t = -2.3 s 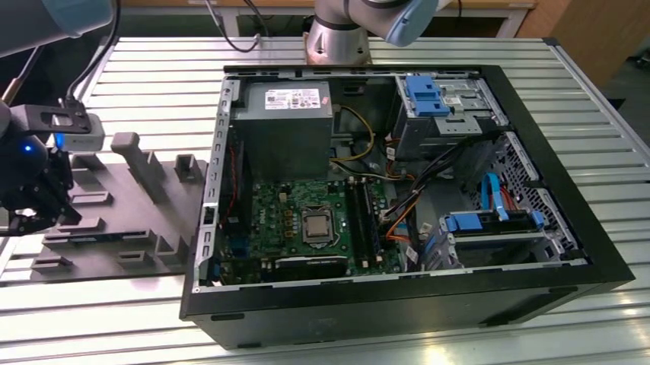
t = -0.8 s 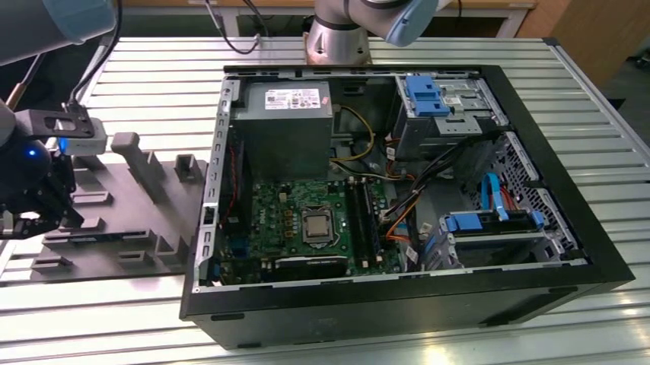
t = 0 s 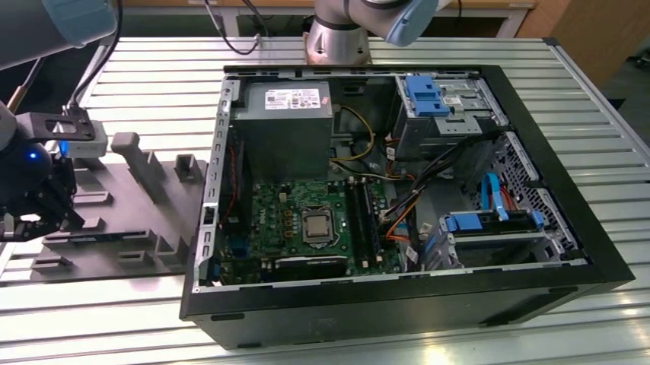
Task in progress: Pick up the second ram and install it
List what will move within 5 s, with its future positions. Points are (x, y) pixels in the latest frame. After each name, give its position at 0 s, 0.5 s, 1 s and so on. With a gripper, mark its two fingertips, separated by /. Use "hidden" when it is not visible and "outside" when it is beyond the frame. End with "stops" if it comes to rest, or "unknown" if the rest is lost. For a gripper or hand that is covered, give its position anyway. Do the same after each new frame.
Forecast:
gripper: (78, 230)/(77, 230) (78, 231)/(77, 232) (78, 233)/(77, 233) (78, 234)/(78, 234) (78, 235)/(78, 235) (79, 235)/(79, 236) (79, 235)/(79, 236) (80, 232)/(78, 239) (82, 227)/(75, 244) stops

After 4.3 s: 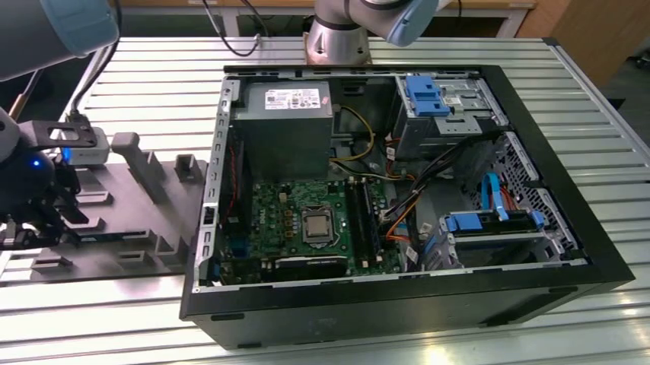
gripper: (83, 227)/(76, 244) (83, 228)/(77, 245) (84, 229)/(78, 246) (85, 230)/(80, 247) (86, 231)/(81, 248) (87, 232)/(82, 249) (87, 232)/(82, 249) (87, 232)/(82, 249) (87, 234)/(83, 248) (87, 235)/(83, 246) (85, 240)/(85, 241)

